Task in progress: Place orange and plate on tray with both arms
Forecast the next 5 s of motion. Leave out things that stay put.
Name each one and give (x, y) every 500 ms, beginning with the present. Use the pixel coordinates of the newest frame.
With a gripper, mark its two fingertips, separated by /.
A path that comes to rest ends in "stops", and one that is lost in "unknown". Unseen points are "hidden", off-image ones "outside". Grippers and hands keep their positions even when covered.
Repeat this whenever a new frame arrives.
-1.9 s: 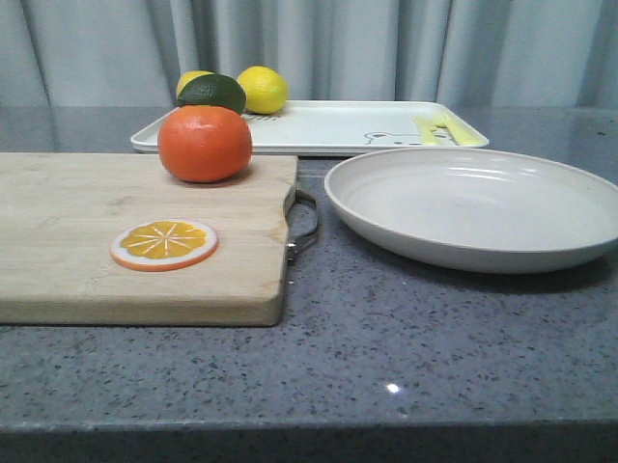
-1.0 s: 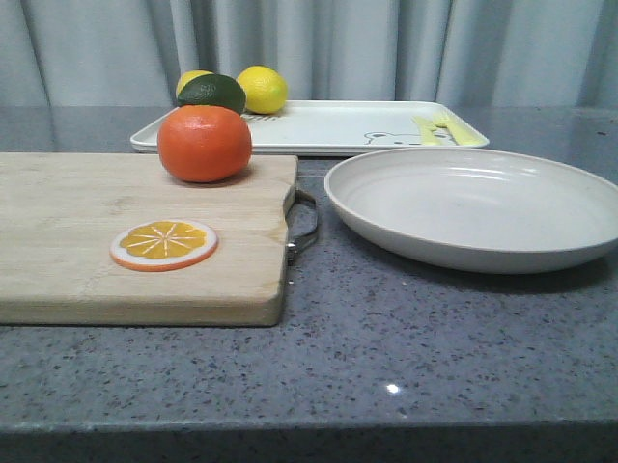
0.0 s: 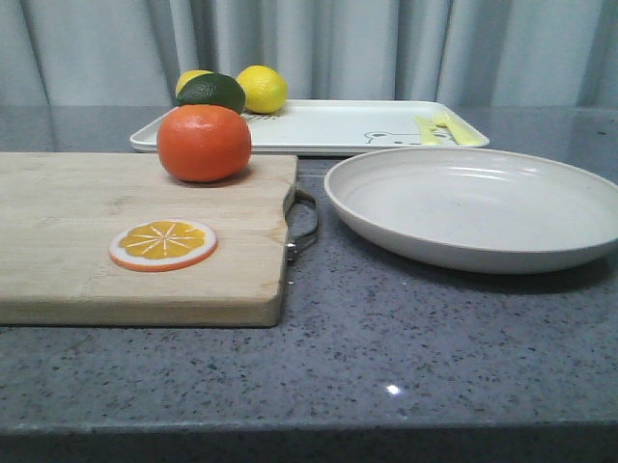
whole orange: (205, 144) (205, 144) (205, 144) (205, 144) (205, 144) (205, 144) (205, 144) (205, 140) (313, 82) (453, 150) (442, 182)
robot's left gripper: outside outside outside outside (61, 37)/(135, 19) (173, 94)/(241, 83) (179, 135)/(245, 127) (184, 134)/(238, 128) (290, 66)/(349, 54) (419, 140)/(491, 136) (409, 168)/(488, 168)

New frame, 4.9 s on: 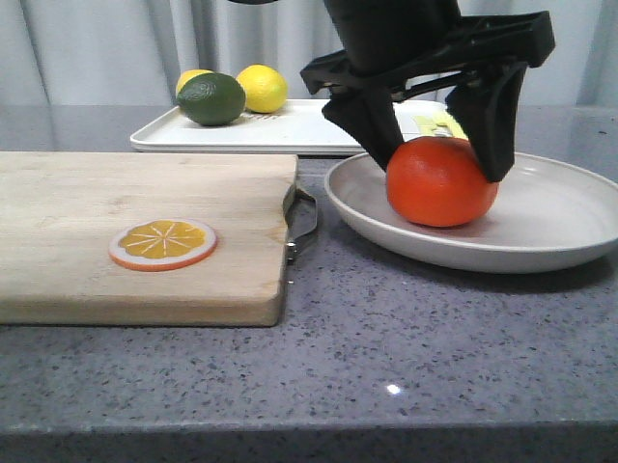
whole orange: (442, 182) (442, 183) (442, 183) (442, 183) (442, 183) (442, 184) (444, 185) (431, 175) (390, 98) (340, 57) (312, 75)
round white plate: (477, 209) (477, 209) (477, 209) (477, 209) (477, 209) (477, 210) (478, 211) (470, 196) (429, 115) (368, 73) (335, 88)
robot's left gripper: (411, 168)/(486, 168) (416, 117)/(497, 112) (415, 13)/(454, 5) outside outside outside outside outside outside outside outside
robot's right gripper: outside outside outside outside outside (591, 174)/outside (597, 191)/(610, 193) (586, 179)/(592, 180) (552, 68)/(557, 70) (458, 53)/(462, 54) (407, 90)/(410, 91)

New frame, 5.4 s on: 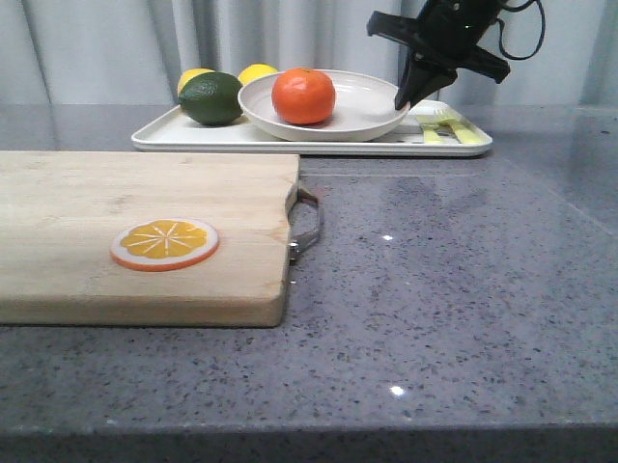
round white plate: (324, 105) (322, 119) stops
robot's right gripper: (401, 101)/(404, 102) (396, 109)/(404, 112) (402, 74)/(418, 80) (426, 4)/(426, 4) outside outside outside outside stops

